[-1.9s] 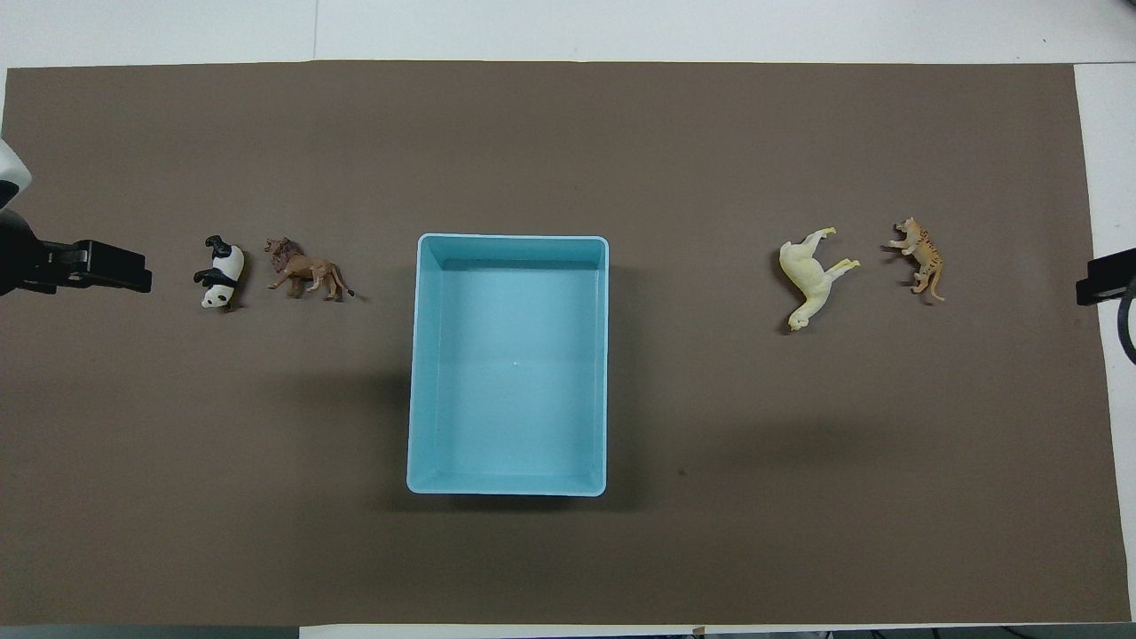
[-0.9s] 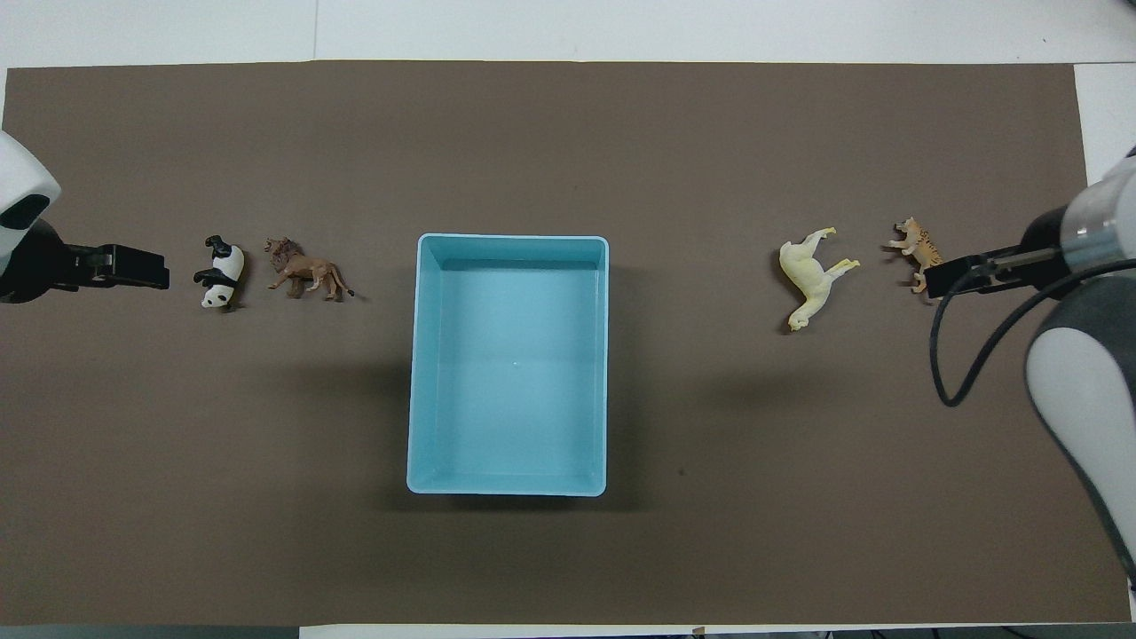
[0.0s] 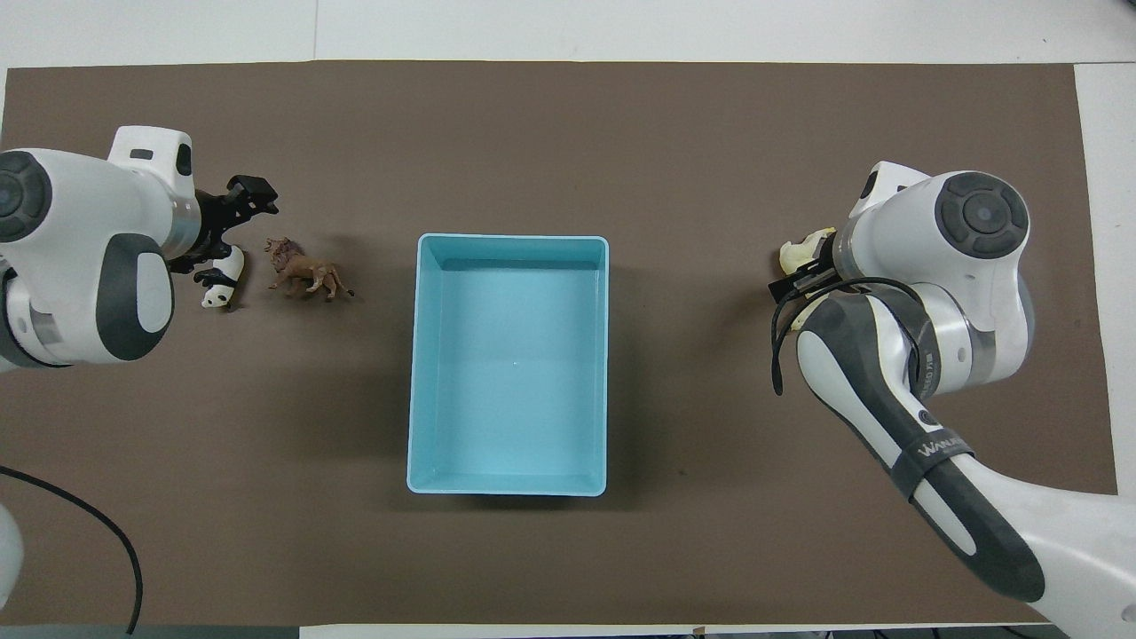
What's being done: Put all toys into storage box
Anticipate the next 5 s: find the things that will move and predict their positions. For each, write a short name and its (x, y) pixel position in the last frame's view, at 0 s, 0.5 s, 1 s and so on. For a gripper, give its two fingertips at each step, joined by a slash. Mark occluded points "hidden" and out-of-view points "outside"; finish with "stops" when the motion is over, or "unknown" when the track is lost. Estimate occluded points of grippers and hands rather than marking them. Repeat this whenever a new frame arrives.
brown toy lion: (305, 270) (305, 270) (305, 270) (307, 268) (365, 254) (473, 323) (511, 360) hidden hidden hidden (497, 369)
cream toy llama: (811, 277) (811, 277) (811, 277) (811, 277) (904, 237) (963, 238) (842, 278) (643, 329) (525, 360) hidden (538, 367)
robot's left gripper: (275, 205)/(227, 247) (297, 223)/(248, 261) (299, 237)/(262, 265) (284, 228)/(262, 244) (322, 210)/(296, 229) (485, 297)/(448, 323) (363, 261)/(296, 290) (201, 271)/(130, 275) (219, 287)/(155, 293) (238, 298)/(177, 306) (229, 297)/(198, 301)
robot's right gripper: (840, 257)/(782, 286) (837, 255)/(785, 287) (816, 267)/(788, 283) (819, 269)/(796, 283) (914, 226)/(884, 240) (990, 235)/(953, 251) (892, 263)/(852, 272) (605, 331)/(569, 331) (542, 360)/(509, 358) (607, 343)/(533, 332) (829, 245)/(753, 260)

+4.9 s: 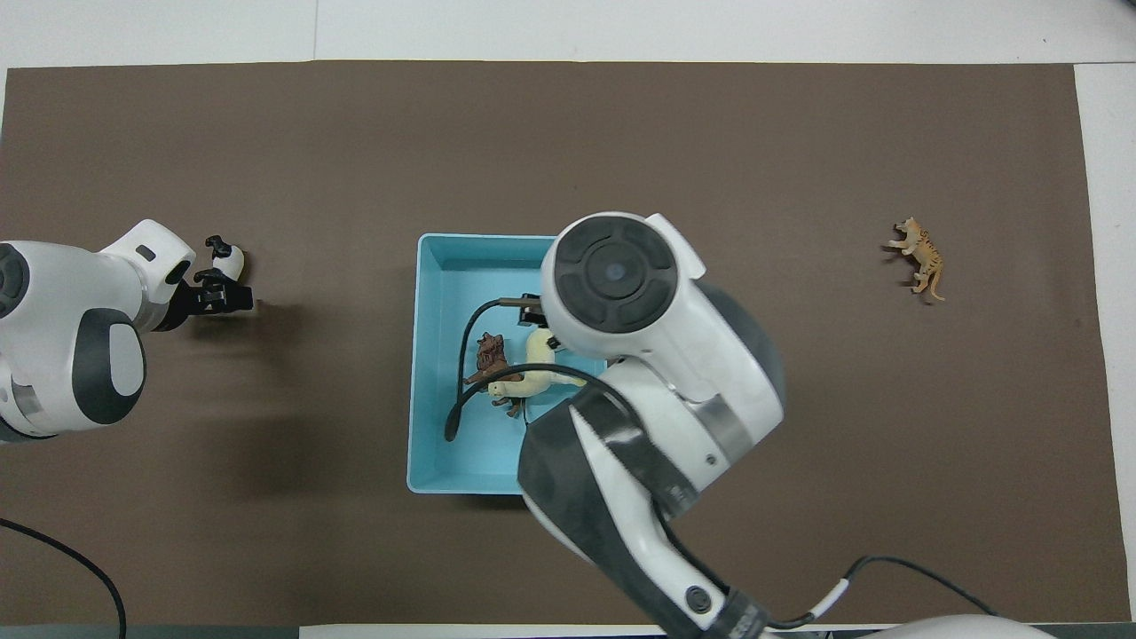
black and white toy panda: (220, 273) (217, 256) hidden hidden hidden (501, 304) stops
orange spotted toy leopard: (921, 257) hidden hidden (921, 257) (920, 256) (907, 249) (782, 273) (545, 350) hidden hidden (509, 392)
robot's left gripper: (234, 298)/(188, 304) (219, 278)/(194, 282) (376, 275)/(347, 286) (539, 339)/(513, 352) (532, 315)/(470, 352) (314, 257)/(237, 289) (177, 291)/(86, 299) (155, 297)/(64, 304) (182, 305)/(89, 307) (172, 300)/(79, 302) (172, 277)/(80, 280)
robot's right gripper: (767, 267)/(689, 275) (941, 233)/(875, 260) (963, 249)/(904, 280) (948, 244)/(893, 272) (935, 239)/(902, 256) (926, 245)/(907, 254) (826, 244)/(802, 249) (567, 341)/(541, 341) (548, 388)/(498, 385) (689, 277)/(610, 264) (986, 215)/(898, 227)

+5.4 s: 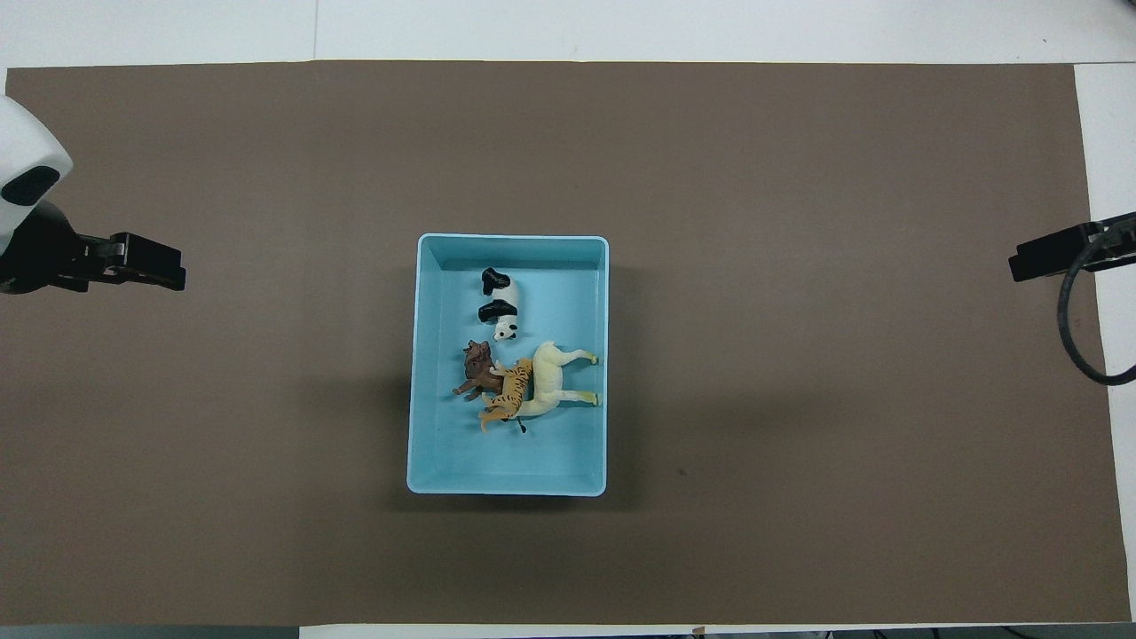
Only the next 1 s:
robot's right gripper: (1124, 250)/(1020, 269) outside/(1053, 282) outside/(1062, 313)

